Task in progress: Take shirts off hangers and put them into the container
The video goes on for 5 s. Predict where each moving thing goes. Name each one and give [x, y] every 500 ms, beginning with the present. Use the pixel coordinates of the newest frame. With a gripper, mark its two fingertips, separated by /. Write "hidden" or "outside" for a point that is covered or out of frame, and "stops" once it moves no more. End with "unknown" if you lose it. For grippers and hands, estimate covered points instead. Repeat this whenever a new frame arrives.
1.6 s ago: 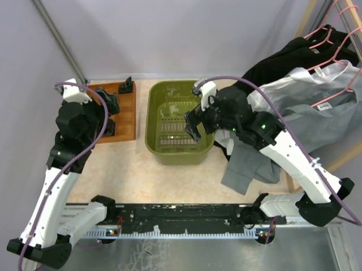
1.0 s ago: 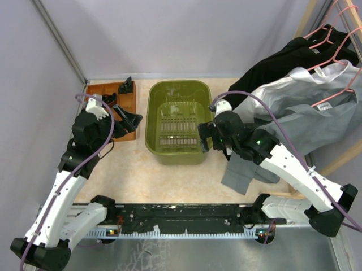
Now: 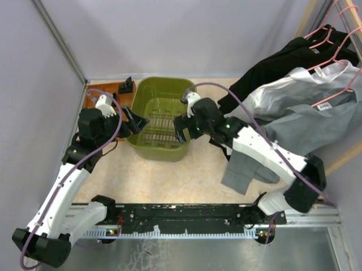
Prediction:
grey shirt: [295, 133] [295, 133] [295, 133] [294, 131] [293, 129] [292, 126] stops
pink wire hanger: [336, 102] [336, 102] [336, 102] [333, 97] [330, 92] [326, 86] [324, 84] stops
robot's left gripper: [133, 124]/[148, 120] [145, 113]/[157, 114] [171, 105]/[181, 111] [194, 96]/[204, 108] [197, 97]/[207, 108] [200, 78]/[211, 92] [240, 90]/[246, 107] [256, 102]/[259, 116] [260, 98]/[263, 113] [253, 93]/[259, 109] [264, 87]/[268, 100]
robot's right gripper: [176, 137]/[193, 126] [201, 170]/[211, 150] [217, 167]/[235, 160] [235, 134]/[259, 134] [226, 117]/[247, 112] [207, 153]/[221, 143] [200, 175]/[211, 165] [198, 175]/[208, 166] stops

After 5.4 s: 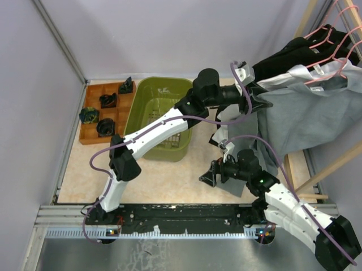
grey shirt: [291, 124] [291, 124] [292, 121] [269, 123] [229, 127] [218, 147] [218, 151] [219, 152] [220, 150] [227, 155] [227, 159]
pink wire hanger: [324, 84] [324, 82] [324, 74] [281, 80] [225, 90] [211, 112] [209, 117] [206, 122] [203, 132] [216, 143] [224, 145]
robot's left gripper: [270, 94]/[273, 104] [275, 96]/[275, 96] [275, 89]/[275, 89] [224, 95]/[224, 95] [182, 110]/[182, 110] [180, 128]/[180, 128] [178, 134]/[178, 134] [175, 145]/[175, 145] [155, 138]/[165, 159] [149, 142]/[167, 148] [160, 153]/[176, 152]
robot's right gripper: [199, 178]/[210, 170] [200, 177]/[210, 169] [201, 176]/[212, 169] [203, 167]/[216, 159] [203, 163]/[211, 146] [199, 116]/[213, 115] [184, 121]/[203, 126] [183, 122]/[189, 124] [189, 142]/[190, 143] [212, 165]/[213, 164] [232, 167]/[232, 166]

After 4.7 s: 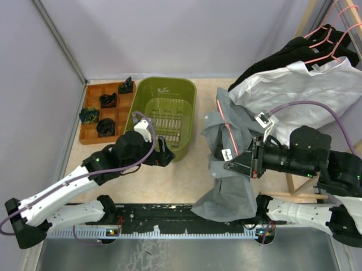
green plastic basket: [161, 119] [163, 112] [165, 106] [167, 100] stops
grey shirt: [231, 156] [224, 162] [216, 168] [208, 172] [204, 173] [201, 174] [198, 174] [190, 173] [184, 173] [182, 174] [180, 176]
pink wire hanger: [230, 141] [218, 149] [205, 156] [192, 163] [179, 163] [173, 163] [169, 159] [155, 148] [146, 143] [147, 146] [148, 150]
robot's left gripper: [156, 152]/[174, 154] [166, 143]/[180, 141] [168, 126]/[182, 127] [138, 126]/[149, 137] [154, 138]/[158, 157] [162, 143]/[163, 153] [162, 144]/[162, 144] [154, 130]/[154, 130] [127, 117]/[137, 141] [133, 120]/[146, 139] [142, 123]/[152, 134]
robot's right gripper: [224, 164]/[225, 164] [235, 172]/[235, 171] [232, 185]/[232, 184] [191, 179]/[191, 178] [174, 177]/[174, 176] [174, 180]/[174, 180] [176, 177]/[180, 168] [172, 155]/[173, 154] [156, 153]/[157, 152] [160, 161]/[161, 160] [161, 163]/[161, 162]

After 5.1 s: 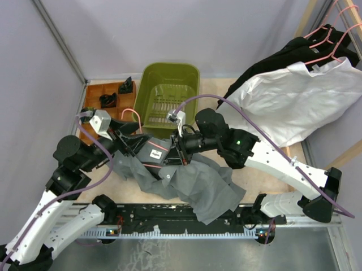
grey shirt: [180, 177] [177, 175] [175, 174] [173, 172] stops
pink wire hanger: [148, 150] [146, 148] [144, 146] [143, 145] [143, 145] [145, 145] [148, 145] [151, 147] [158, 152] [165, 153] [176, 147]
robot's left gripper: [143, 124]/[152, 133] [146, 127]/[146, 127] [138, 122]/[138, 122] [139, 124]/[139, 124] [134, 126]/[134, 126] [140, 131]/[140, 131] [138, 131]/[138, 131] [145, 132]/[145, 132] [156, 138]/[156, 138] [149, 129]/[155, 139] [137, 123]/[149, 135]
robot's right gripper: [161, 163]/[162, 162] [164, 161]/[172, 151] [159, 149]/[174, 139] [161, 143]/[170, 139] [182, 133]/[183, 133] [196, 134]/[196, 134] [196, 143]/[206, 138] [197, 146]/[208, 131] [177, 170]/[179, 157] [178, 160]/[178, 159] [193, 157]/[194, 156]

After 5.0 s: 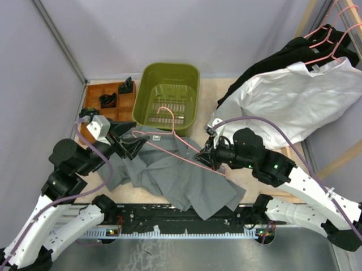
pink wire hanger: [177, 146] [196, 113] [194, 101] [202, 99] [204, 100] [203, 102] [196, 104] [185, 104] [191, 111] [198, 119] [216, 119]
robot's left gripper: [137, 122]/[149, 135] [143, 121]/[154, 133] [179, 136]/[190, 156] [186, 133]/[199, 150] [193, 135]/[201, 144] [193, 134]/[196, 136] [187, 134]/[187, 134] [164, 128]/[164, 128] [151, 124]/[151, 124] [154, 126]/[154, 126] [174, 133]/[174, 133]
robot's right gripper: [194, 157]/[194, 156] [205, 134]/[205, 134] [192, 117]/[193, 117] [196, 113]/[197, 113] [196, 114]/[197, 114] [196, 115]/[197, 115] [186, 113]/[198, 118] [186, 123]/[203, 118] [193, 183]/[199, 159] [193, 204]/[192, 181] [192, 210]/[189, 187]

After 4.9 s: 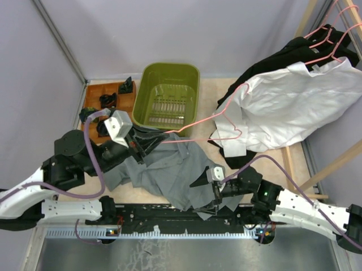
pink wire hanger: [213, 121] [240, 110] [272, 105] [304, 99] [322, 99] [327, 102] [331, 110] [332, 107] [335, 111] stops
robot's left gripper: [170, 133]/[170, 133] [194, 124]/[194, 124] [216, 114]/[216, 114] [236, 103]/[236, 103] [259, 99]/[259, 99] [260, 99]/[260, 99] [266, 101]/[266, 101] [255, 96]/[260, 118] [172, 102]/[190, 117] [129, 131]/[150, 131] [115, 126]/[136, 123]
robot's right gripper: [192, 210]/[189, 187] [191, 209]/[188, 186] [189, 207]/[189, 185] [189, 206]/[189, 185] [189, 207]/[190, 185] [189, 207]/[190, 185] [190, 207]/[191, 186] [189, 203]/[192, 182] [183, 184]/[192, 166] [166, 154]/[184, 145] [166, 151]/[185, 144]

